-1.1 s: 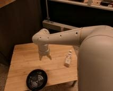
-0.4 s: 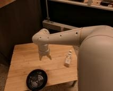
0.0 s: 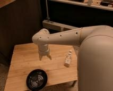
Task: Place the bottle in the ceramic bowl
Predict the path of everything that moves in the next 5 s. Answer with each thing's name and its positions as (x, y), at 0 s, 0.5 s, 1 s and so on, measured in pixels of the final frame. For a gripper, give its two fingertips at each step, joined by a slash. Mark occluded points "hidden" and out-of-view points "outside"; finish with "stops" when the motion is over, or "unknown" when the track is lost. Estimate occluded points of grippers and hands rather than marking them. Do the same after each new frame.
robot's right gripper: (40, 60)/(51, 59) (40, 60)/(51, 59) (40, 60)/(51, 59) (40, 59)/(51, 58) (45, 51)/(55, 51) (55, 46)/(65, 47) (63, 47)/(72, 49) (66, 51)/(75, 54) (66, 53)/(74, 56) (64, 54)/(72, 57) (63, 56)/(72, 58)

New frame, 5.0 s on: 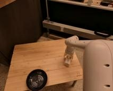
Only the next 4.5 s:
small clear bottle with white cap: (68, 59) (67, 58) (61, 57) (49, 58) (39, 64) (35, 67) (34, 68) (32, 70) (31, 72) (33, 74)
robot's right gripper: (63, 56)/(72, 58) (65, 57)/(69, 58) (62, 55)/(63, 55) (50, 55)/(51, 55) (40, 61)/(41, 61) (34, 66)/(35, 65) (34, 66)/(35, 65) (32, 68)/(32, 67) (31, 71)/(31, 71) (33, 72)/(34, 71)

